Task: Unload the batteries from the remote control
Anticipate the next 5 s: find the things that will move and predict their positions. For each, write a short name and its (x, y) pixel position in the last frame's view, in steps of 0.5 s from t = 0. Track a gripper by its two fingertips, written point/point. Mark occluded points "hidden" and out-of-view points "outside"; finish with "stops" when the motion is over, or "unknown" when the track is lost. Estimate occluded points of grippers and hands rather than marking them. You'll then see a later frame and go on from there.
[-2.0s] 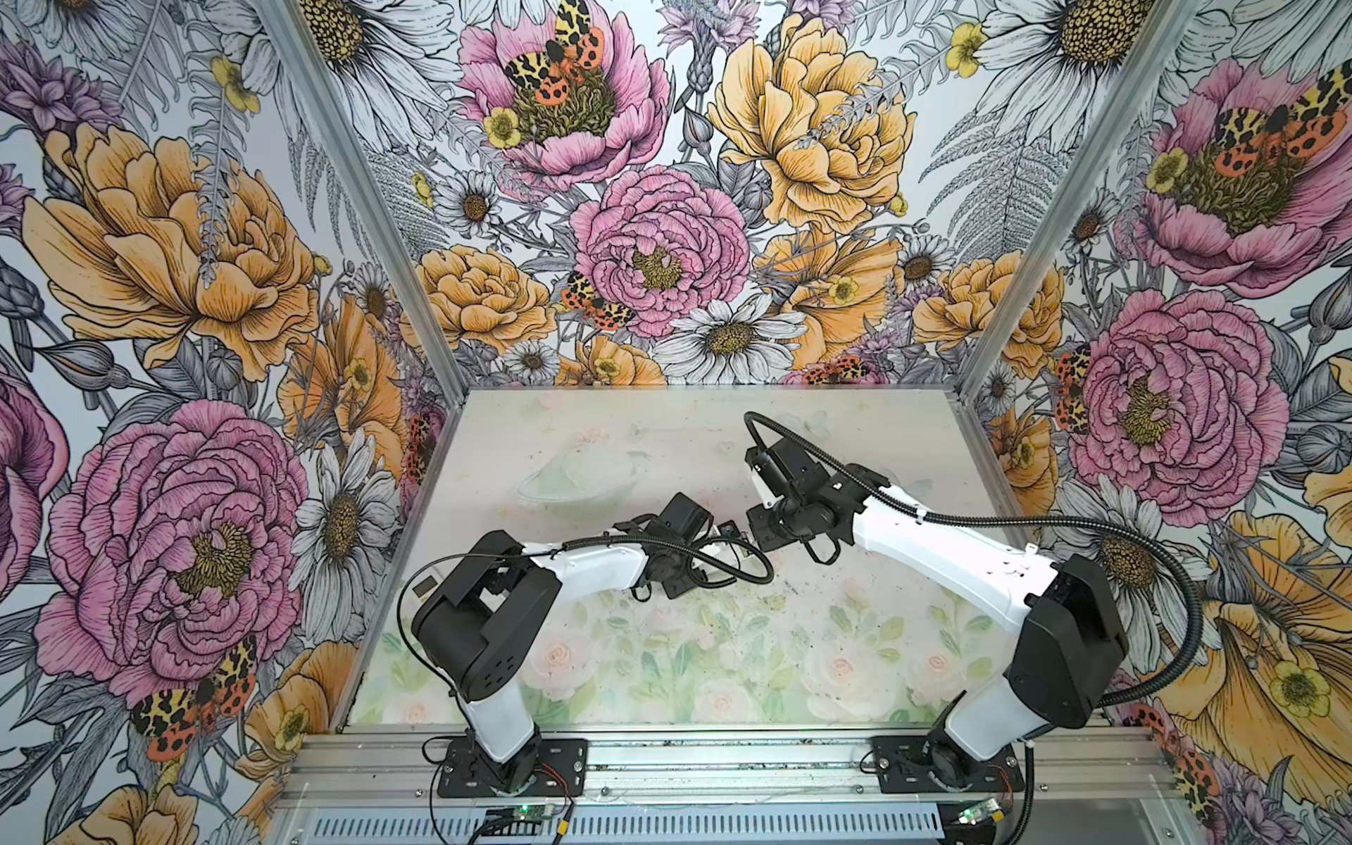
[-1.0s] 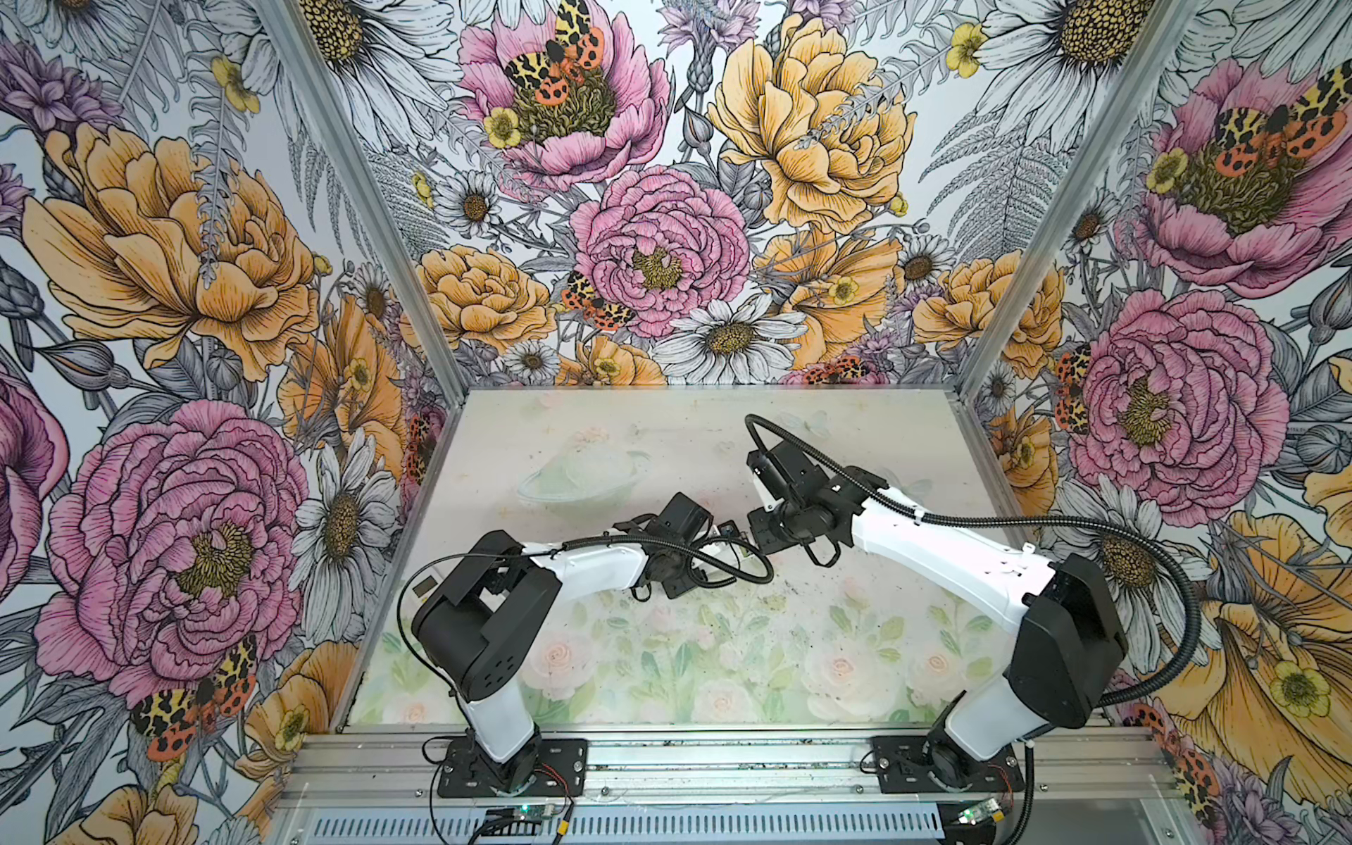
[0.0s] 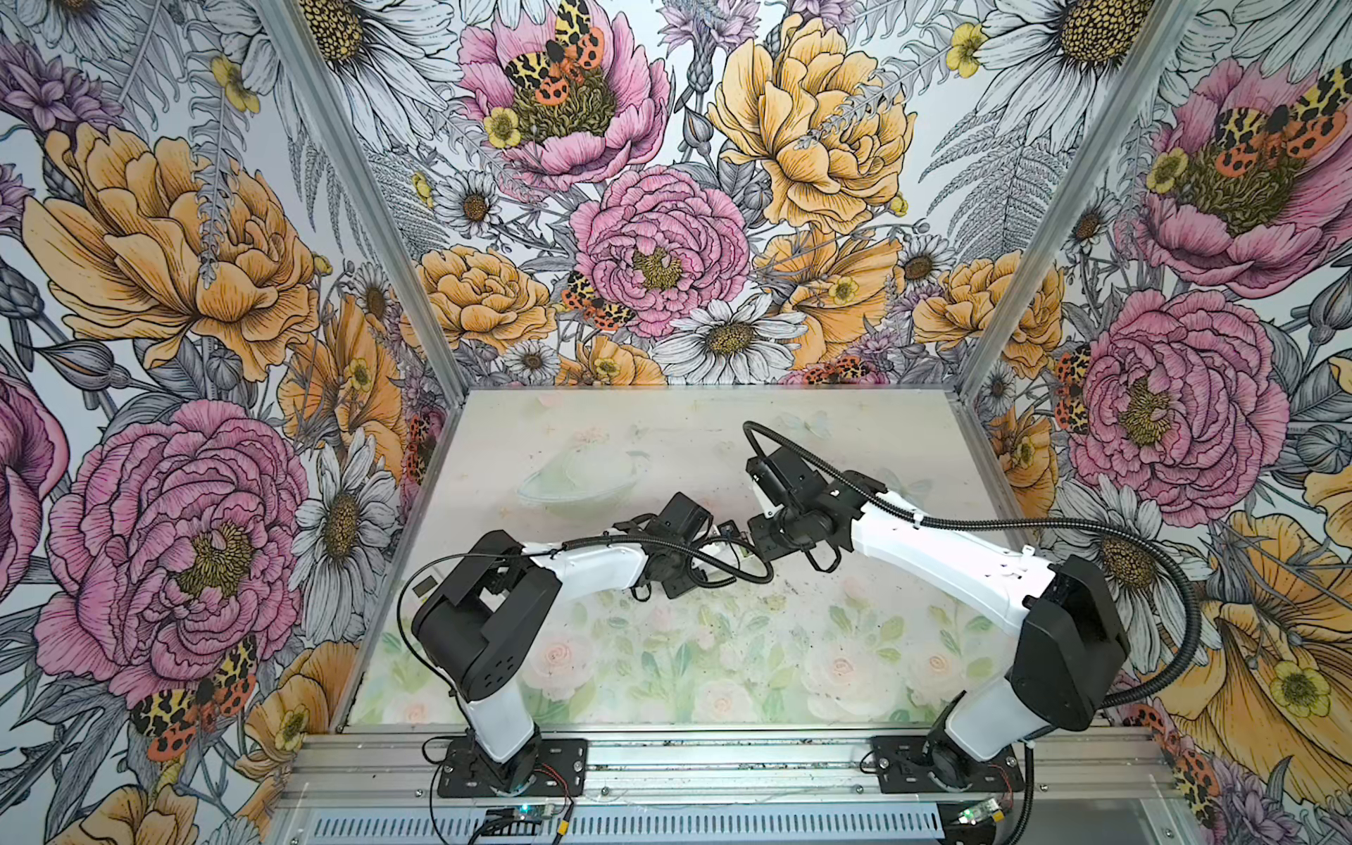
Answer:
black and yellow screwdriver: (758, 543) (760, 562) (758, 572) (758, 575) (756, 568) (756, 568) (756, 571) (754, 575) (744, 575) (754, 567) (779, 554)
robot's right gripper: (759, 541)/(769, 537) (757, 555)/(767, 551) (753, 572)/(763, 567) (756, 572)/(767, 568) (753, 563)/(763, 560) (754, 565)/(764, 561) (752, 572)/(762, 569) (749, 572)/(759, 568) (735, 570)/(745, 565) (761, 560)/(772, 556) (788, 543)/(798, 540)

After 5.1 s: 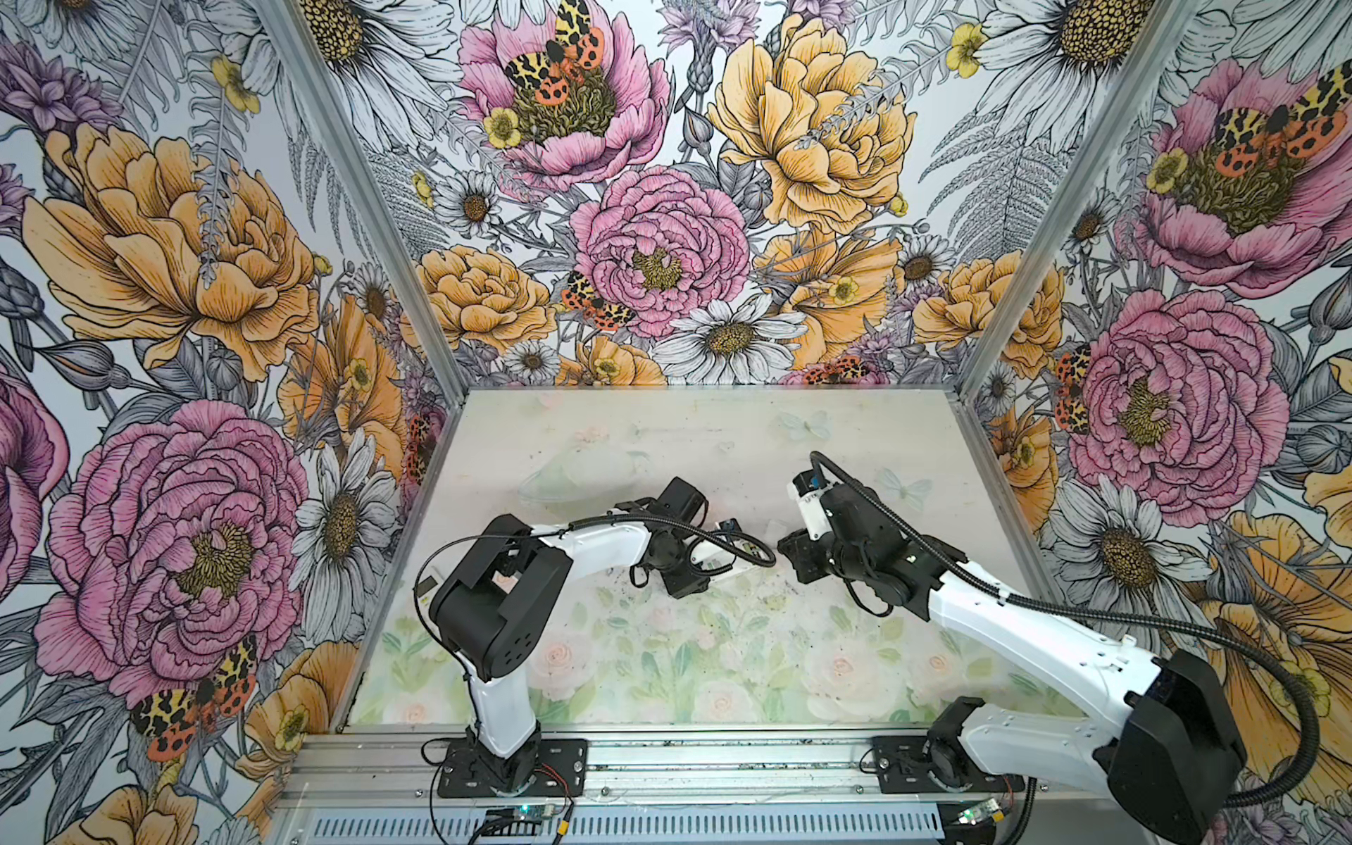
black and yellow screwdriver: (784, 551) (782, 556) (782, 556) (782, 556) (770, 560) (762, 570) (768, 577) (766, 577) (785, 567) (802, 541) (793, 545)
robot's right gripper: (779, 546)/(789, 543) (779, 553)/(788, 549) (778, 552)/(788, 548) (778, 549)/(787, 545) (770, 549)/(779, 544) (765, 565)/(776, 560) (764, 559)/(775, 556) (759, 557)/(769, 553) (777, 546)/(788, 542) (806, 527)/(816, 525) (786, 531)/(796, 528)

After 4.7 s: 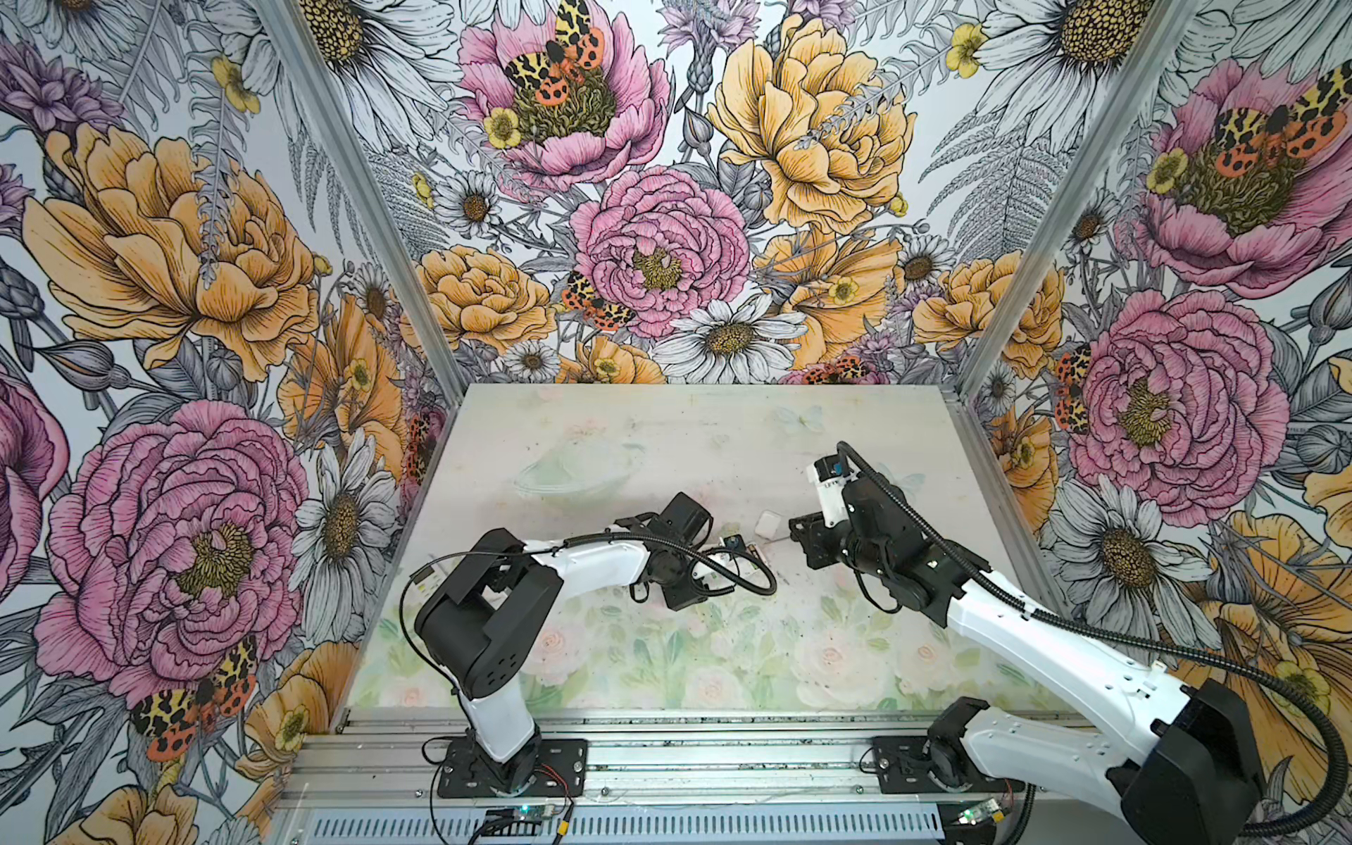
black and yellow screwdriver: (794, 537) (792, 551) (788, 562) stops
robot's right gripper: (791, 524)/(801, 521) (786, 538)/(796, 534) (785, 549)/(794, 545) (775, 554)/(784, 550) (774, 548)/(783, 544) (775, 549)/(785, 544) (778, 551)/(787, 547) (770, 554)/(779, 549) (775, 569)/(784, 563) (772, 578)/(781, 571) (795, 554)/(805, 550)

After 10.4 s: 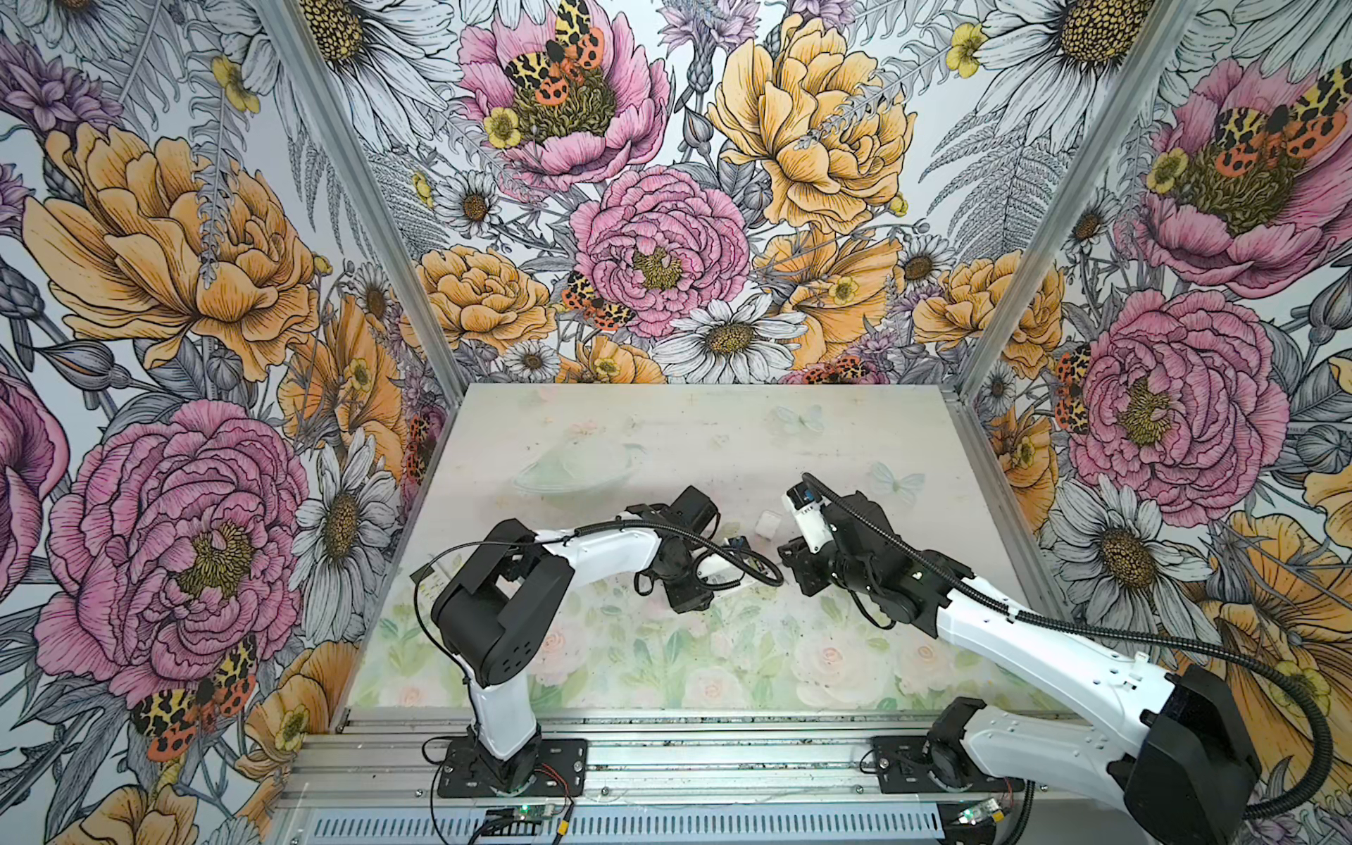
black and yellow screwdriver: (788, 560) (783, 560) (782, 562) (776, 564) (759, 576) (749, 580) (766, 574) (777, 564) (774, 546) (780, 536) (790, 518)
robot's left gripper: (695, 581)/(704, 608) (694, 580)/(703, 607) (694, 580)/(703, 606) (694, 580)/(703, 606) (694, 580)/(703, 607) (694, 577)/(704, 603) (691, 568)/(702, 593) (690, 566)/(702, 588) (688, 556)/(702, 576) (687, 563)/(701, 582) (680, 571)/(693, 597)
robot's right gripper: (780, 551)/(789, 546) (777, 554)/(786, 548) (776, 555)/(785, 550) (771, 555)/(779, 548) (760, 568)/(769, 560) (752, 560)/(762, 554) (767, 557)/(778, 553) (776, 556)/(787, 553) (771, 534)/(782, 532) (777, 523)/(787, 521) (792, 495)/(803, 493)

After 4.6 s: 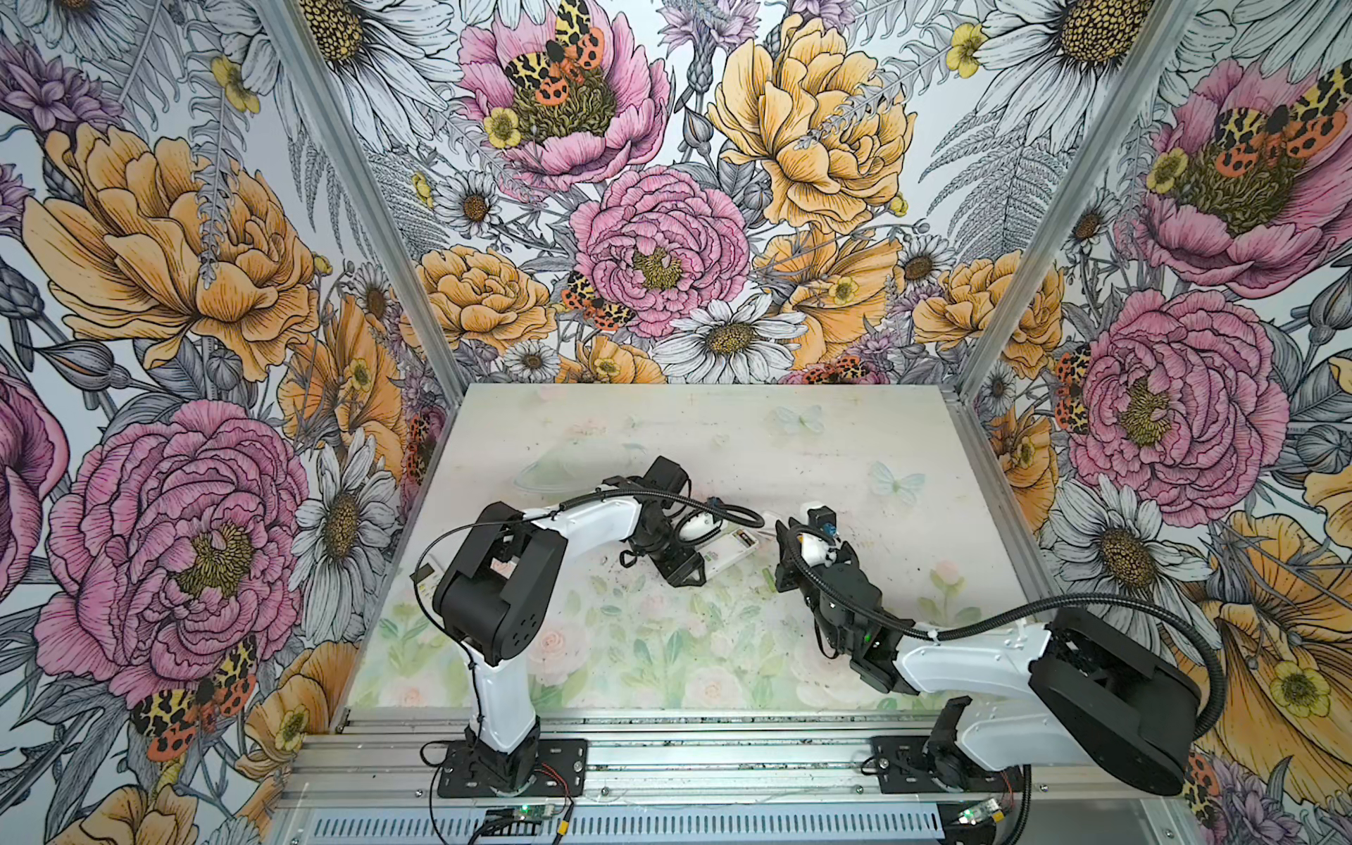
robot's left gripper: (687, 563)/(701, 582) (677, 567)/(697, 606) (715, 501)/(748, 549) (745, 517)/(763, 547) (763, 544)/(764, 546) (744, 535)/(745, 537) (737, 541)/(738, 543) stops
robot's right gripper: (780, 523)/(791, 521) (791, 494)/(801, 492) (785, 506)/(794, 503) (780, 508)/(788, 506) (780, 507)/(788, 505) (788, 478)/(809, 478) (781, 514)/(800, 513) (773, 527)/(788, 526) (772, 528)/(781, 527) (772, 542)/(782, 541) (771, 548)/(781, 548)

